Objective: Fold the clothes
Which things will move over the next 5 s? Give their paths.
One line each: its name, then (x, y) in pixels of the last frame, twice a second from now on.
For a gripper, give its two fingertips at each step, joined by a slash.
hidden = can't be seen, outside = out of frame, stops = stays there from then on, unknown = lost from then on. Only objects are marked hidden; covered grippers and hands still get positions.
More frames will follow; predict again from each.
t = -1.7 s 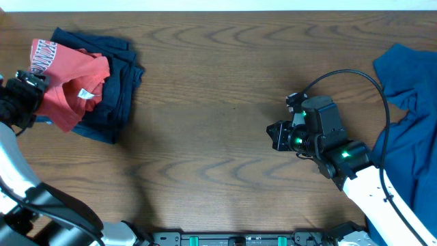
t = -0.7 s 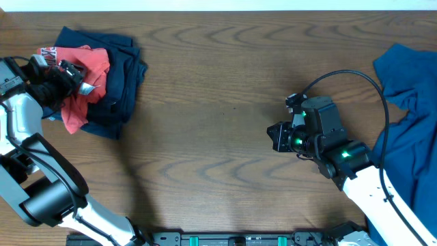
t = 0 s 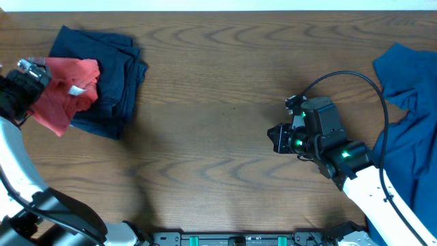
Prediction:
red printed T-shirt: (61, 91) (63, 94) (65, 94) (72, 78) (86, 67) (84, 76) (81, 83) (81, 75) (85, 65) (89, 71) (92, 82)
folded navy clothes: (94, 81) (94, 81) (94, 81) (98, 76) (100, 69) stops
robot's left gripper: (27, 94)/(46, 69) (40, 99)/(60, 76) (57, 117)/(75, 93) (60, 77)/(74, 55) (85, 84)/(104, 62) (81, 104)/(101, 81) (54, 113)/(78, 86) (83, 44)/(96, 20) (92, 73)/(105, 45) (95, 78)/(109, 50) (92, 120)/(96, 117)

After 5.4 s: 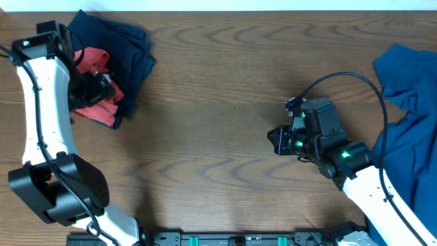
red printed T-shirt: (91, 85) (81, 77) (106, 48) (109, 52) (112, 57) (113, 65) (113, 74) (111, 78) stops
robot's left gripper: (74, 121)/(106, 101) (47, 77)/(75, 53) (84, 82)/(104, 56) (67, 112)/(95, 93) (117, 53)/(119, 40) (108, 64)/(119, 48) (88, 89)/(111, 73) (83, 78)/(103, 70) (111, 84)/(144, 80) (93, 102)/(136, 96) (93, 102)/(136, 96)
robot's right gripper: (269, 135)/(271, 135) (269, 135)/(272, 135) (268, 136)/(271, 136) (268, 136)/(271, 136) (263, 132)/(272, 130) (261, 134)/(275, 131) (261, 134)/(275, 131) (261, 134)/(275, 131) (289, 118)/(306, 119) (302, 115)/(336, 113) (294, 135)/(325, 131)

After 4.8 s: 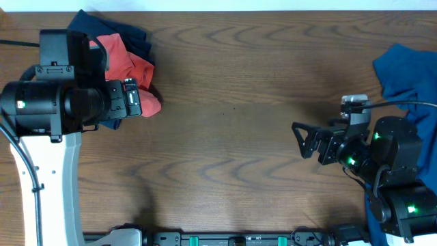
robot's left gripper: (93, 102)/(136, 96) (93, 102)/(136, 96) (93, 102)/(136, 96) (93, 102)/(136, 96) (93, 102)/(136, 96) (93, 102)/(136, 96) (77, 66)/(128, 63) (94, 121)/(139, 120) (105, 140)/(145, 139) (120, 141)/(156, 140) (120, 141)/(156, 140)
robot's right gripper: (294, 125)/(326, 121) (297, 140)/(332, 121) (321, 160)/(366, 143) (306, 152)/(343, 139) (304, 147)/(341, 136) stops

